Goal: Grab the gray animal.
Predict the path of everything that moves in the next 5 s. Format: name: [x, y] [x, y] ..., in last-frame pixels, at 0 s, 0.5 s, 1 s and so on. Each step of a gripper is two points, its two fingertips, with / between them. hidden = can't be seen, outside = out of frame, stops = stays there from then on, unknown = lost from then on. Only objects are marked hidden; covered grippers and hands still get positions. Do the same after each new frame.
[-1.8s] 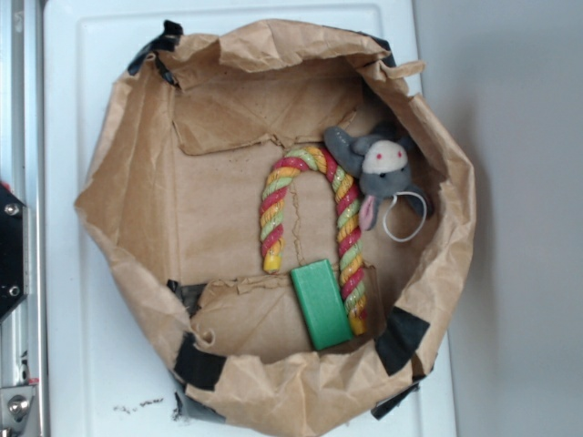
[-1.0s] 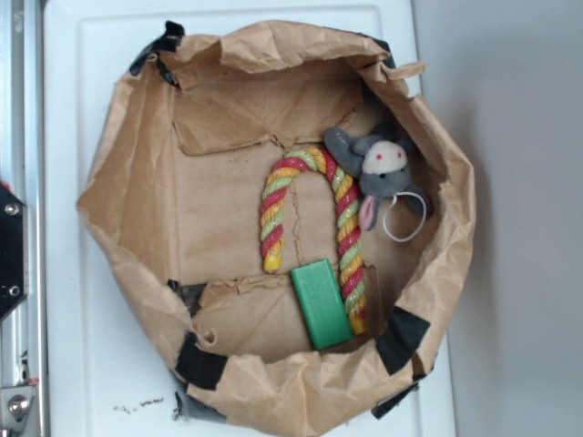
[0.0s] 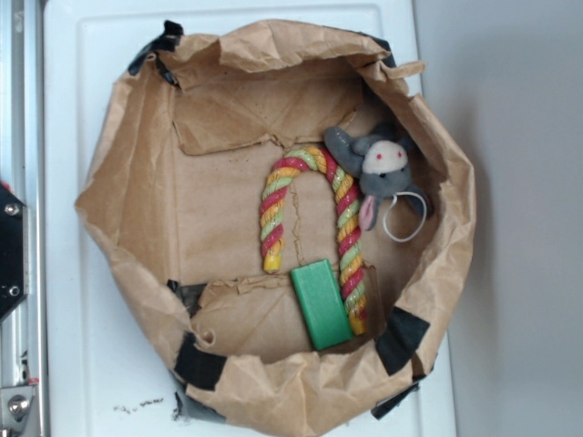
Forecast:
robot's right gripper: outside outside [110, 222]/[122, 353] [233, 228]/[241, 343] [267, 207]/[278, 315] [296, 192]/[306, 293] [306, 156]/[315, 243] [326, 170]/[341, 249] [351, 183]/[374, 257] [379, 187]/[407, 255] [385, 213]/[403, 256]

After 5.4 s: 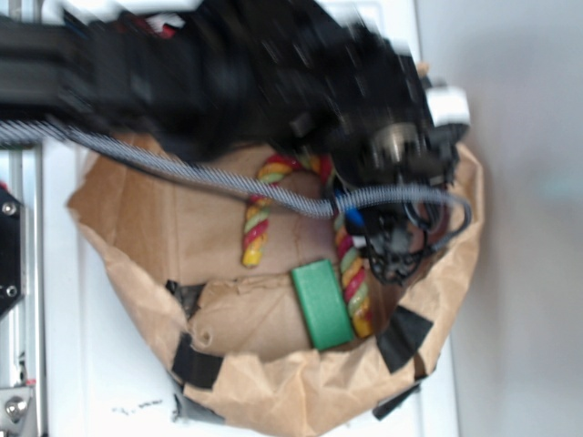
gray plush animal: hidden hidden [402, 168] [402, 168] [399, 167] [394, 167] [394, 167] [398, 173] [396, 177] stops
robot's right gripper: [372, 220]/[380, 245] [339, 202]/[343, 229] [380, 174]/[382, 242] [391, 167]/[390, 251] [366, 171]/[373, 250] [335, 144]/[356, 220] [367, 136]/[397, 208] [378, 164]/[400, 220] [379, 172]/[390, 201] [368, 170]/[376, 192] [355, 150]/[374, 208]

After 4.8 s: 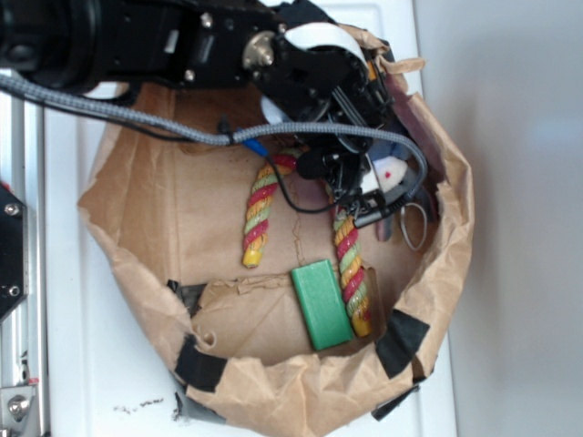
gray plush animal: [393, 178] [393, 178] [397, 178] [395, 182] [385, 181] [376, 180] [371, 185] [373, 195] stops
robot's right gripper: [359, 160]/[373, 202] [352, 142]/[377, 216] [374, 158]/[402, 230] [381, 159]/[409, 230] [385, 162]/[411, 228] [385, 170]/[409, 231] [342, 175]/[350, 225] [318, 189]/[318, 213] [338, 166]/[344, 210] [359, 154]/[377, 232] [365, 165]/[380, 241]

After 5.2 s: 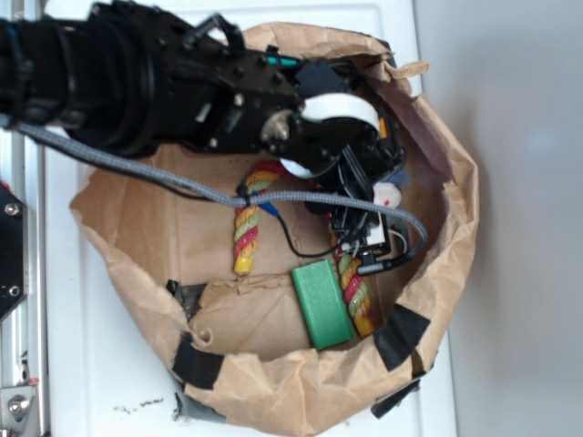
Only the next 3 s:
gray plush animal: [376, 199] [376, 202] [376, 205] [372, 207] [356, 206] [339, 204] [324, 200]
robot's right gripper: [366, 168]/[379, 244] [375, 169]/[389, 243] [378, 166]/[394, 238] [380, 170]/[396, 236] [368, 176]/[382, 241] [338, 176]/[346, 244] [323, 169]/[324, 239]

